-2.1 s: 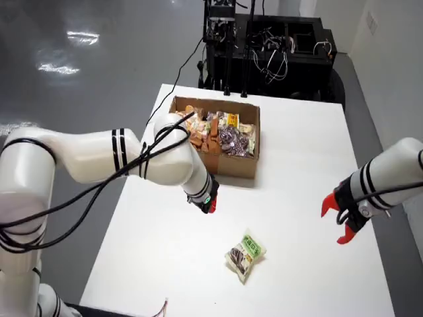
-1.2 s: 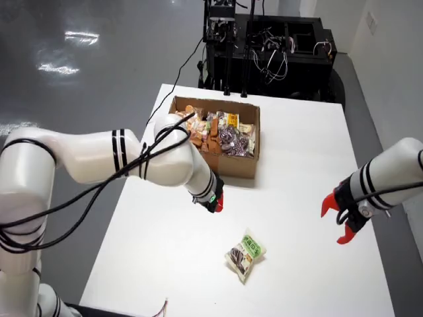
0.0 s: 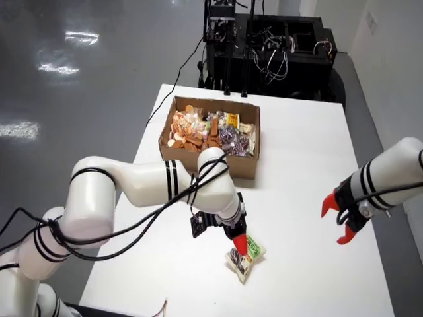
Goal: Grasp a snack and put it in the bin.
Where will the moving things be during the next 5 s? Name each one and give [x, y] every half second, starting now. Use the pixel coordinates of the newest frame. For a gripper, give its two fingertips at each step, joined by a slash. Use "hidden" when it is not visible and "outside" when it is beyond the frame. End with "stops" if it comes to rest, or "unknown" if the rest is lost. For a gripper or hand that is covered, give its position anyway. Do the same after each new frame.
green and white snack bag: [245, 256] [245, 256] [245, 256] [245, 256] [245, 255] [247, 244] [251, 228] [250, 193] [239, 151] [232, 132] [224, 113]
left gripper: [245, 255]/[239, 236] [245, 264]/[237, 244] [252, 267]/[238, 248] [251, 269]/[238, 250] [248, 268]/[241, 255] [250, 256]/[245, 247] [254, 239]/[249, 231] [252, 201]/[248, 195] [239, 155]/[235, 150] [231, 137]/[227, 132] [223, 118]/[219, 114]

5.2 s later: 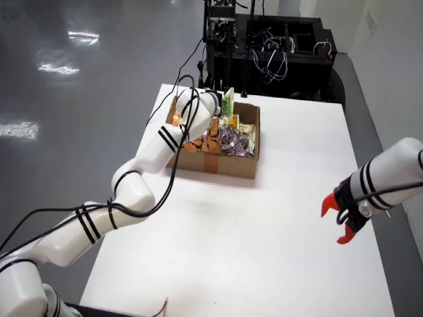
green and white snack bag: [221, 106] [221, 131] [220, 145] stops
left gripper: [220, 111]/[216, 107] [218, 117]/[209, 106] [215, 121]/[204, 107] [218, 125]/[209, 112] [225, 129]/[218, 117] [229, 153]/[225, 140] [229, 198]/[230, 187] [229, 235]/[233, 224] [223, 232]/[229, 223] [222, 226]/[227, 219] [217, 208]/[222, 201]

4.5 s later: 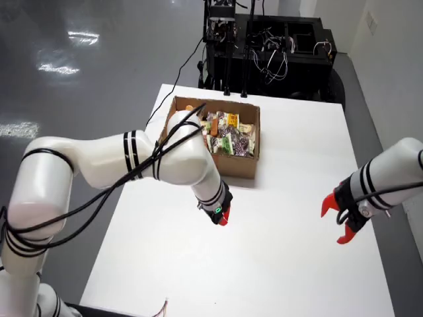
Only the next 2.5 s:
left gripper: [222, 226]/[227, 219] [217, 208]/[222, 201] stops

